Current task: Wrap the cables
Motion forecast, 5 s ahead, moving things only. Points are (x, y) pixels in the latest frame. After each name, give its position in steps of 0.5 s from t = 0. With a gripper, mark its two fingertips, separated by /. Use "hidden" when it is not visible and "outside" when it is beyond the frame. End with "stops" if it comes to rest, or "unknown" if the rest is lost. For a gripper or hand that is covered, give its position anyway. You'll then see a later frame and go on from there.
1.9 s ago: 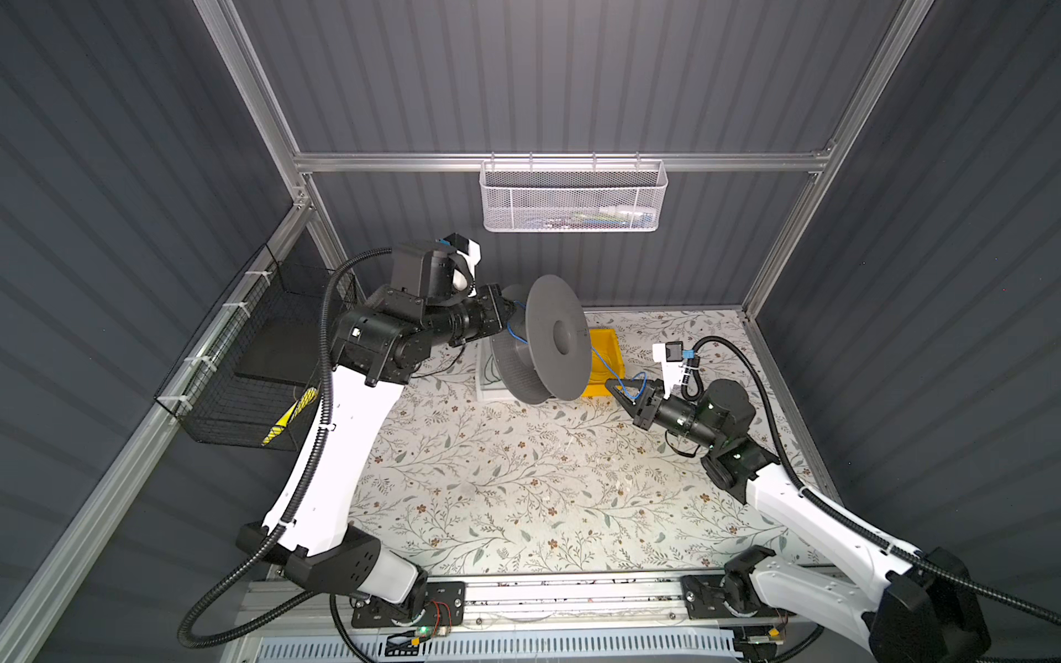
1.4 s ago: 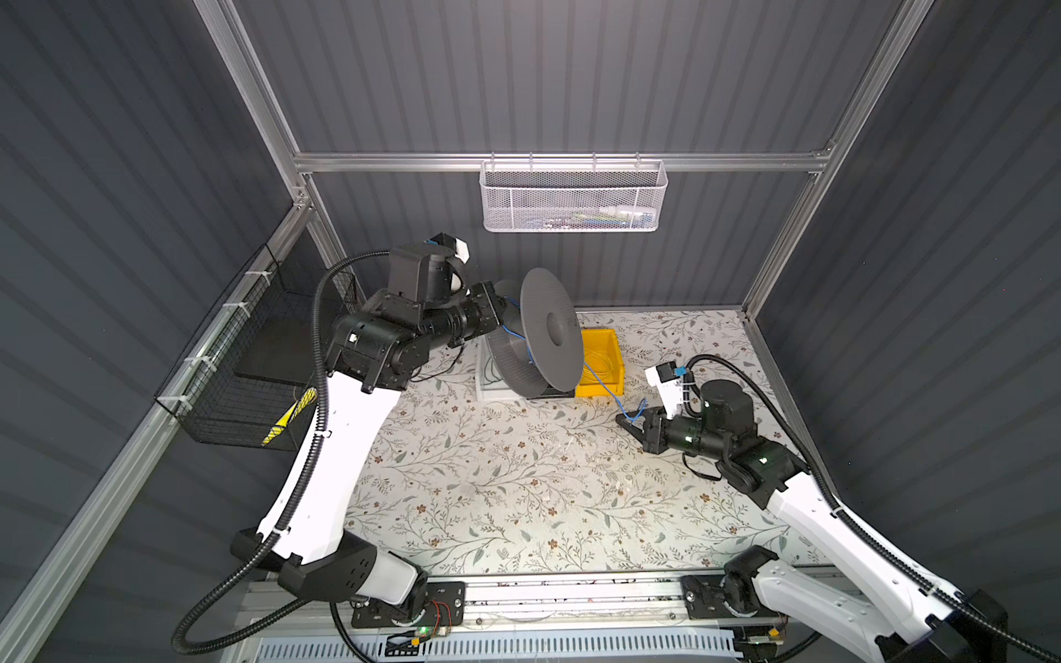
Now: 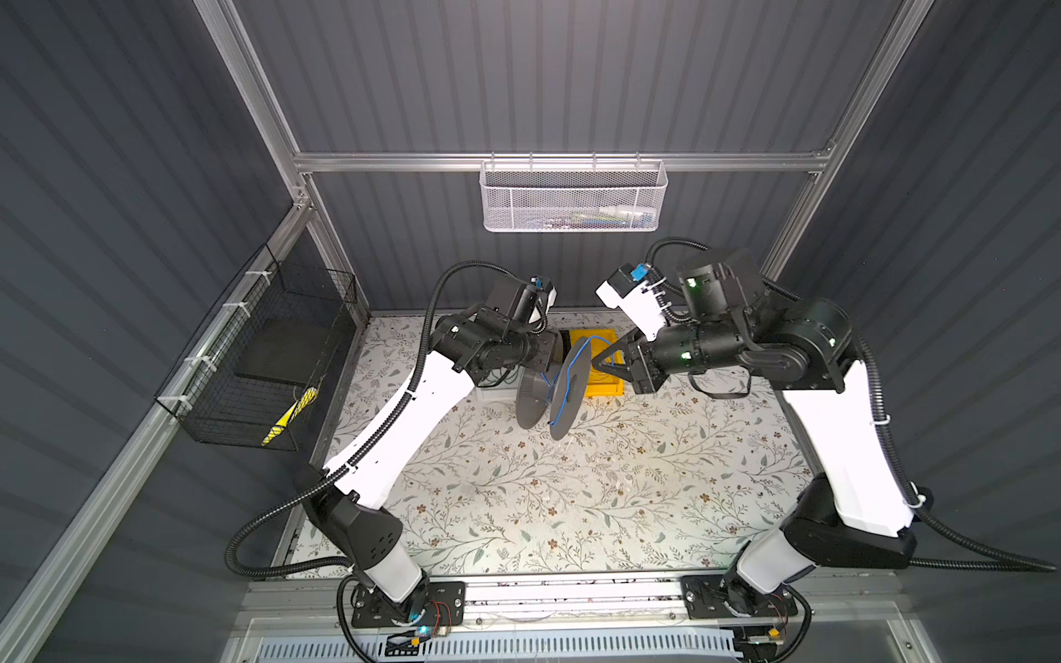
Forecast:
blue cable: (570, 371) (570, 368) (560, 371) (554, 365) (560, 363) (568, 365) (576, 364) (573, 353) (569, 354) (573, 351) (581, 348)
robot's left gripper: (544, 346)/(546, 346) (554, 359)/(556, 360) (551, 358)/(553, 359) (551, 360)/(553, 361) (554, 367)/(556, 367) (543, 364)/(545, 364) (550, 358)/(552, 359) (554, 347)/(556, 347) (536, 344)/(539, 345) (540, 342)/(542, 343) (556, 337)/(558, 337)
robot's right gripper: (590, 366)/(590, 366) (576, 342)/(576, 342) (560, 327)/(560, 327) (537, 322)/(537, 322) (545, 303)/(545, 303) (561, 301)/(561, 301) (559, 292)/(559, 292) (548, 286)/(548, 286) (555, 296)/(555, 296) (567, 287)/(567, 287) (568, 279)/(568, 279)

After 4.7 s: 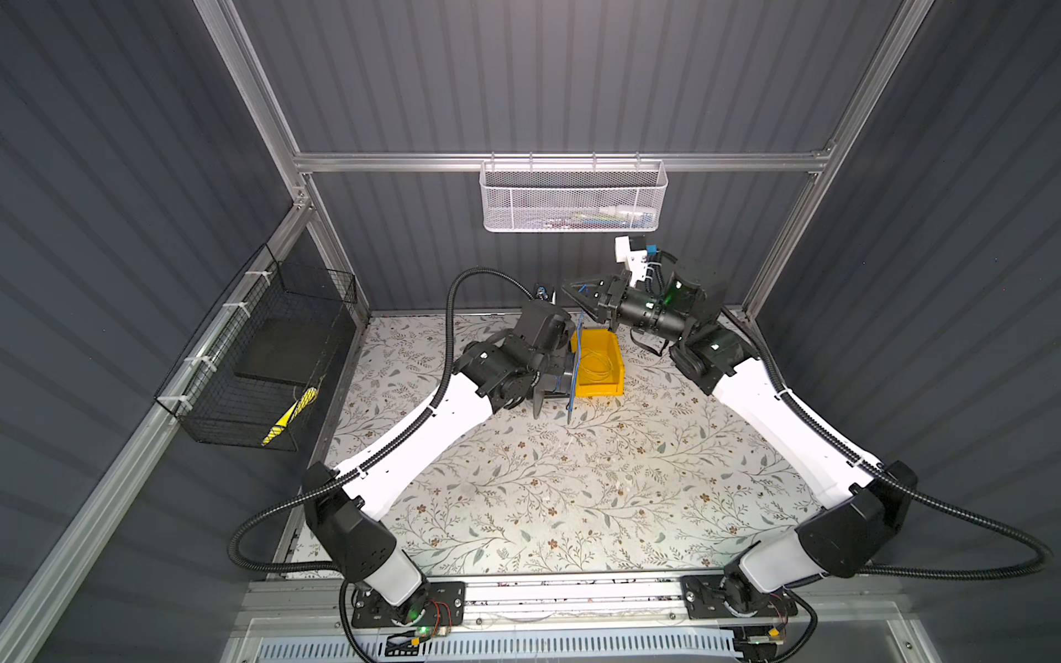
gray cable spool: (557, 371) (567, 368) (571, 368) (579, 379) (588, 398) (578, 384) (567, 351) (570, 348) (557, 349) (565, 344) (574, 329)
blue cable: (577, 348) (584, 348) (577, 346) (582, 343) (594, 344) hidden hidden (545, 351) hidden hidden hidden
robot's left gripper: (546, 341)/(548, 341) (555, 336)/(557, 336) (555, 332)/(558, 332) (563, 348)/(565, 348) (573, 360)/(575, 361) (556, 350)/(558, 351) (530, 325)/(531, 324) (532, 325)/(534, 324) (520, 336)/(522, 335) (531, 338)/(532, 337) (535, 329)/(536, 327)
robot's right gripper: (564, 286)/(564, 286) (566, 275)/(566, 275) (548, 288)/(548, 288) (562, 256)/(562, 256) (577, 255)/(577, 255) (636, 325)/(636, 325) (630, 381)/(630, 381) (577, 410)/(577, 410) (555, 402)/(555, 402) (565, 382)/(565, 382) (555, 353)/(555, 353)

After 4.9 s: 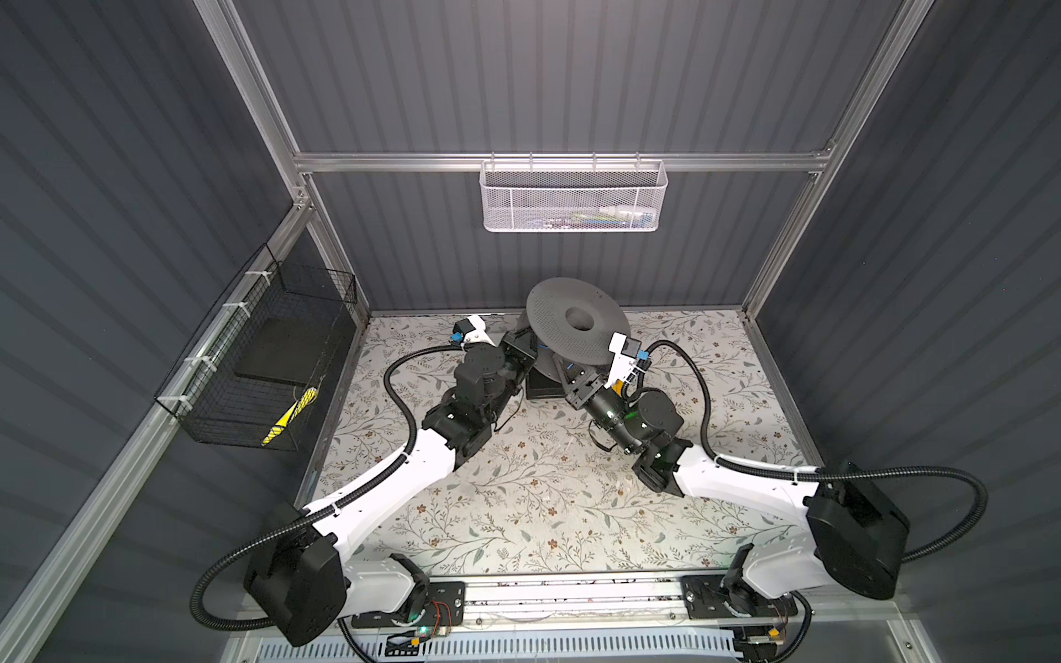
gray cable spool: (574, 330) (577, 327) (558, 348) (566, 395) (577, 444) (578, 456) (586, 459) (602, 459) stops
robot's left gripper: (535, 331)/(536, 330) (539, 318)/(540, 317) (527, 335)/(528, 334) (547, 394)/(548, 394) (553, 429)/(554, 428) (547, 445)/(552, 439) (530, 445)/(549, 434) (484, 409)/(523, 403) (417, 419)/(458, 417) (408, 413)/(446, 408) (407, 407)/(445, 401)
robot's right gripper: (554, 356)/(554, 356) (543, 356)/(544, 356) (568, 410)/(575, 404) (635, 430)/(660, 421) (629, 392)/(660, 389) (625, 387)/(654, 384) (630, 383)/(658, 380) (665, 353)/(707, 354) (699, 393)/(741, 397) (693, 396)/(732, 399) (694, 386)/(733, 389)

